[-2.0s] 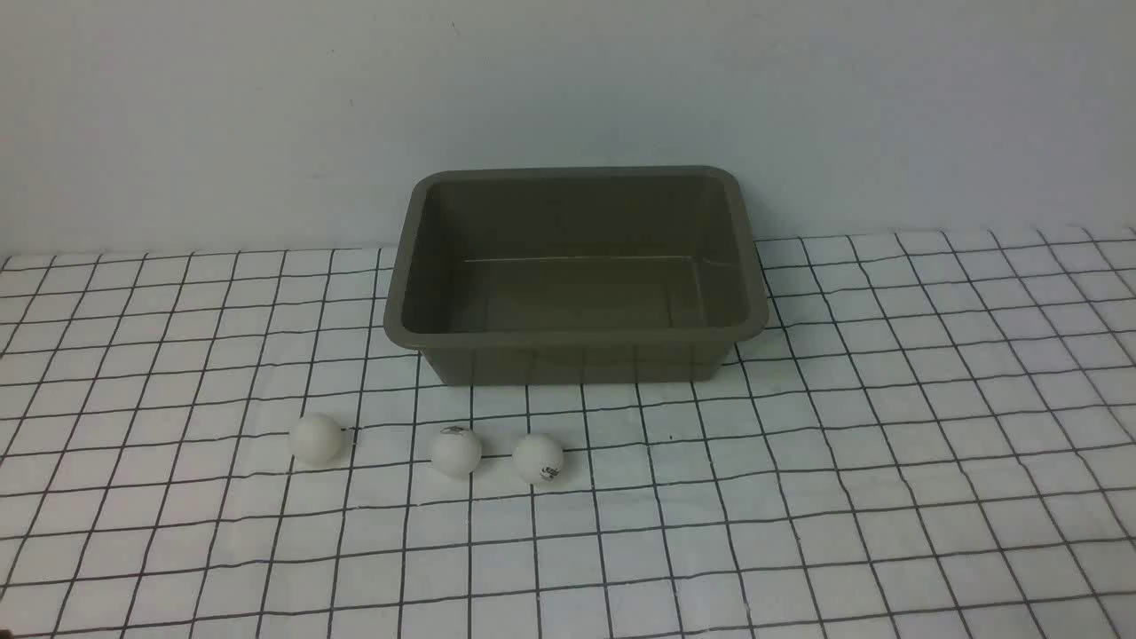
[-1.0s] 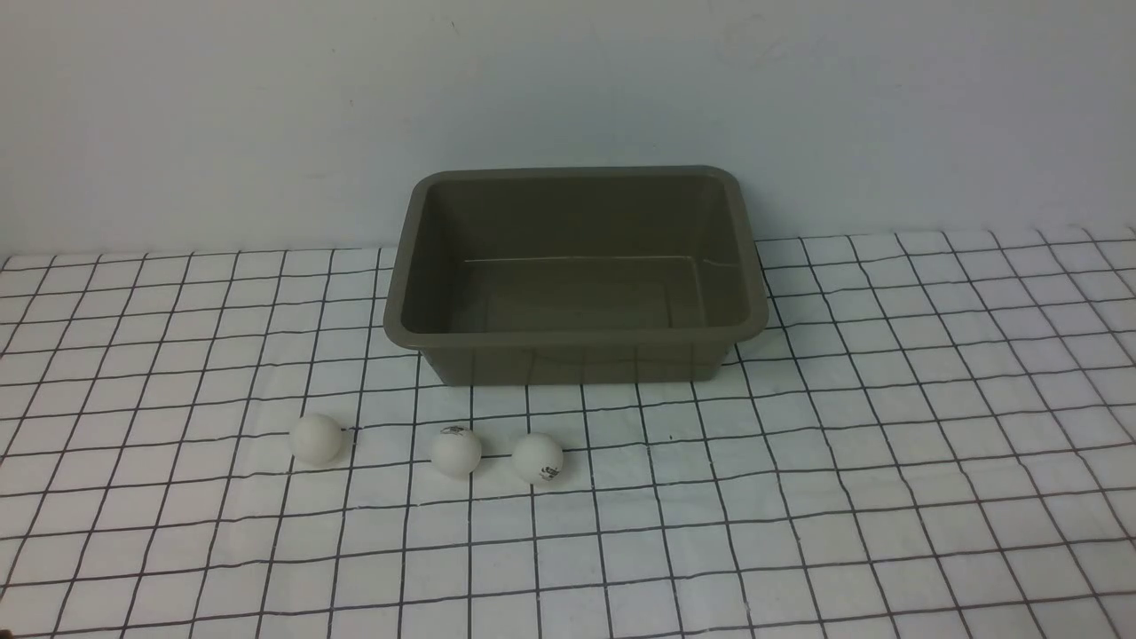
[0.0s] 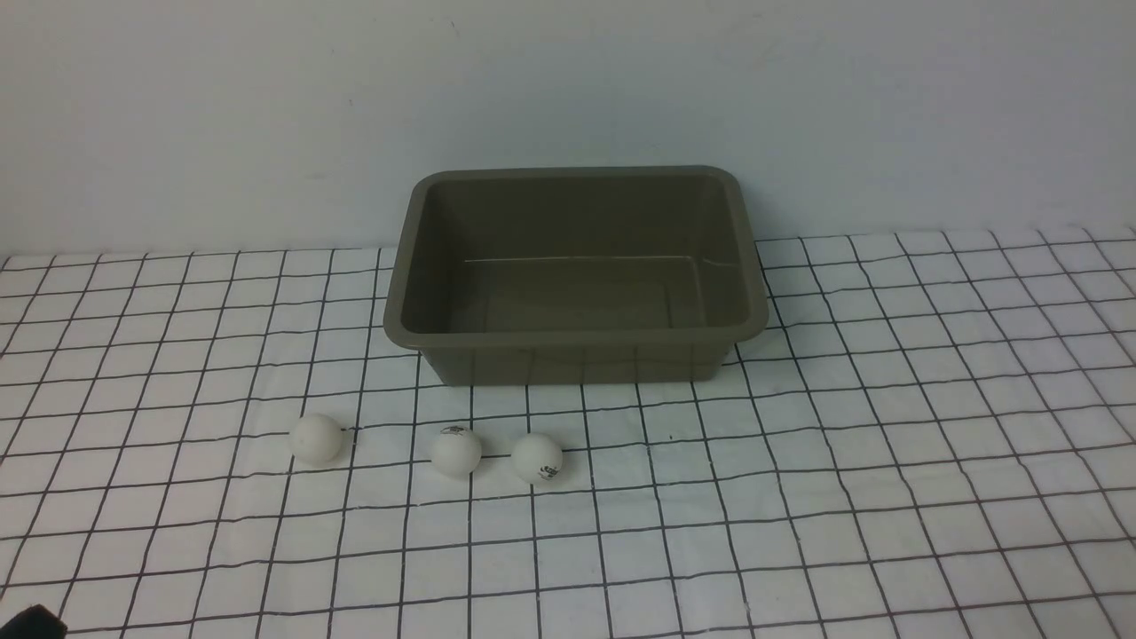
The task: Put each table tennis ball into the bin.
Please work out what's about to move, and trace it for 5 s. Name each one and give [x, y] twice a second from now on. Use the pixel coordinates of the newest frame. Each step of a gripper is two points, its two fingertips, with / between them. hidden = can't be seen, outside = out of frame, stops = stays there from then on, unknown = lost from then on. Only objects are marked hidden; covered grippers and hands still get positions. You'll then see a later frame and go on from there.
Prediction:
robot's left gripper: [43, 630]/[43, 630] [55, 598]/[55, 598] outside outside outside [118, 385]/[119, 386] [213, 333]/[245, 342] [265, 337]/[323, 358] [284, 371]/[338, 395] [279, 397]/[338, 423] [297, 443]/[348, 464]

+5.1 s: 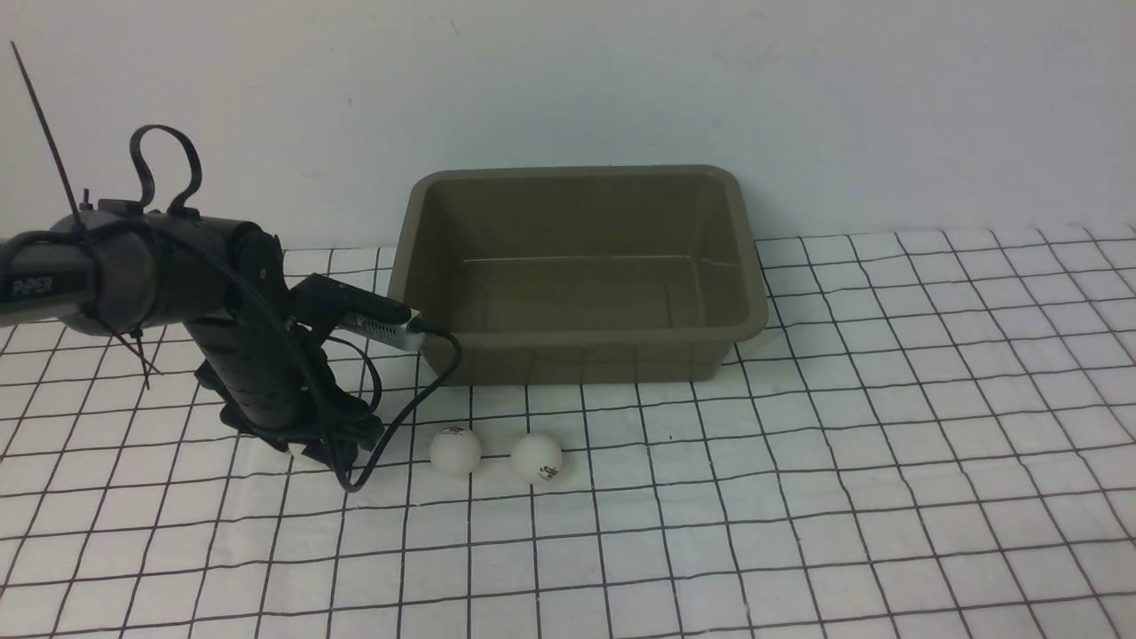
white table tennis ball: [316, 438] [309, 435] hidden [437, 217] hidden [524, 318] [554, 314] [586, 322] [602, 328] [595, 322] [577, 316]
robot's left gripper: [303, 446]/[344, 463] [289, 418]/[329, 432] [360, 182]/[403, 186] [466, 243]/[501, 253] [482, 241]/[528, 264] [433, 192]/[491, 220] [385, 366]/[450, 391] [406, 422]/[468, 448] [437, 411]/[496, 441] [442, 423]/[498, 452] [448, 432]/[487, 453]

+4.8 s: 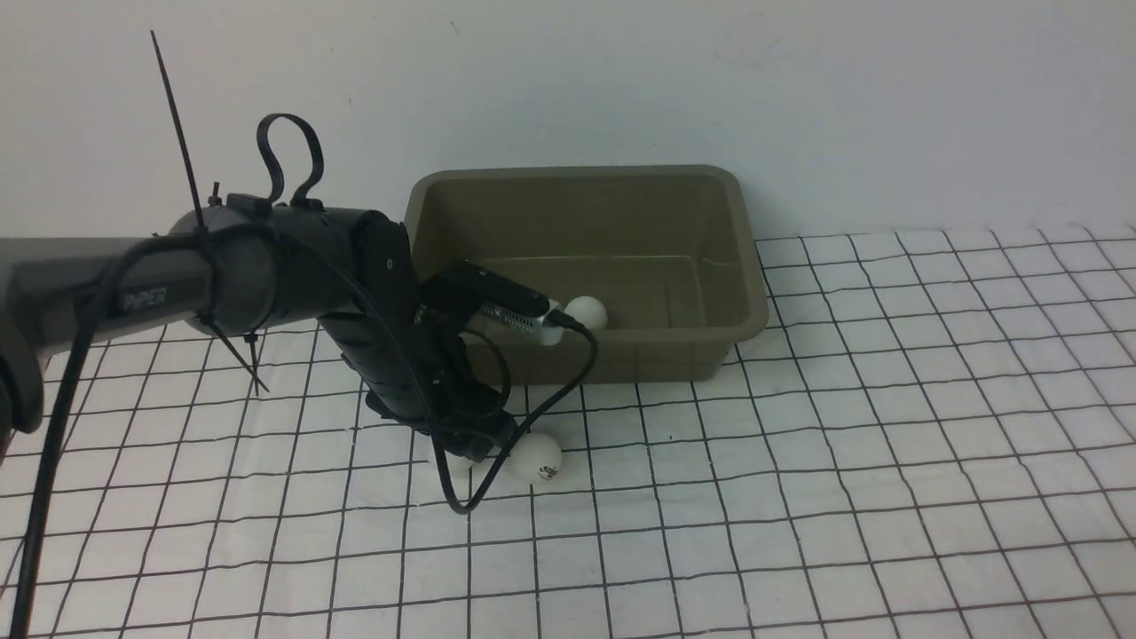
white table tennis ball: [456, 451] hidden hidden hidden hidden [517, 316] hidden hidden hidden hidden hidden
robot's left gripper: [448, 428]/[488, 450] [446, 453]/[481, 472] [417, 402]/[455, 425] [461, 255]/[500, 276] [496, 279]/[531, 298] [492, 269]/[532, 292] [515, 314]/[559, 336] [502, 419]/[545, 451] [517, 431]/[557, 462] [533, 421]/[572, 452] [524, 461]/[559, 490]

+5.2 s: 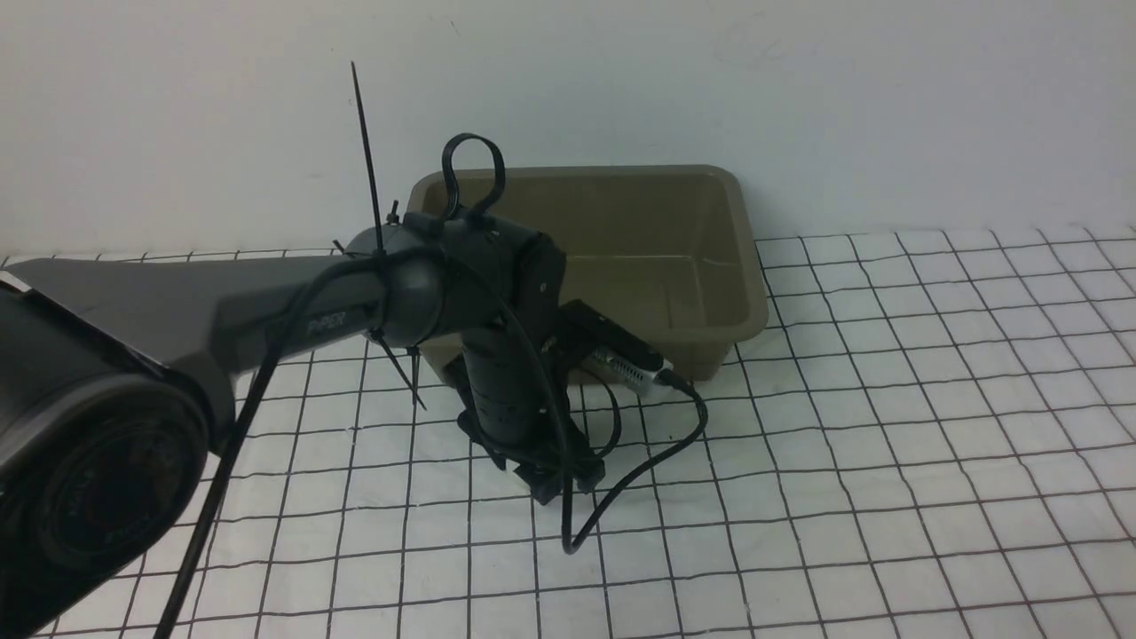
white table tennis ball: hidden hidden [538, 321] [537, 328] [536, 347] [511, 348] [508, 347] [514, 346] [531, 344] stops
white table tennis ball: hidden hidden hidden hidden [547, 277] [569, 262] [599, 257] [631, 257] [650, 257] [647, 254] [631, 256]
robot's left gripper: [515, 472]/[547, 499] [536, 243]/[571, 273] [531, 258]/[562, 288] [538, 245]/[567, 272] [521, 74]/[521, 74] [535, 8]/[535, 8] outside outside outside outside outside

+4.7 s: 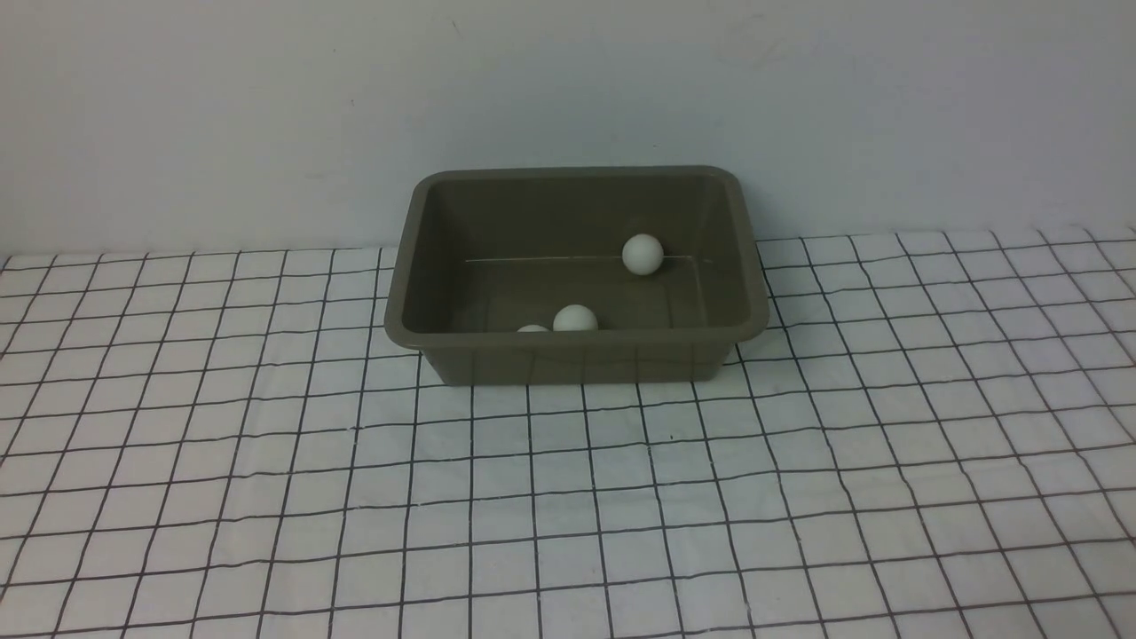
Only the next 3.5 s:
white table tennis ball: [643, 254] [622, 258] stops
robot's left gripper: outside outside outside outside [24, 631]/[24, 631] outside stops

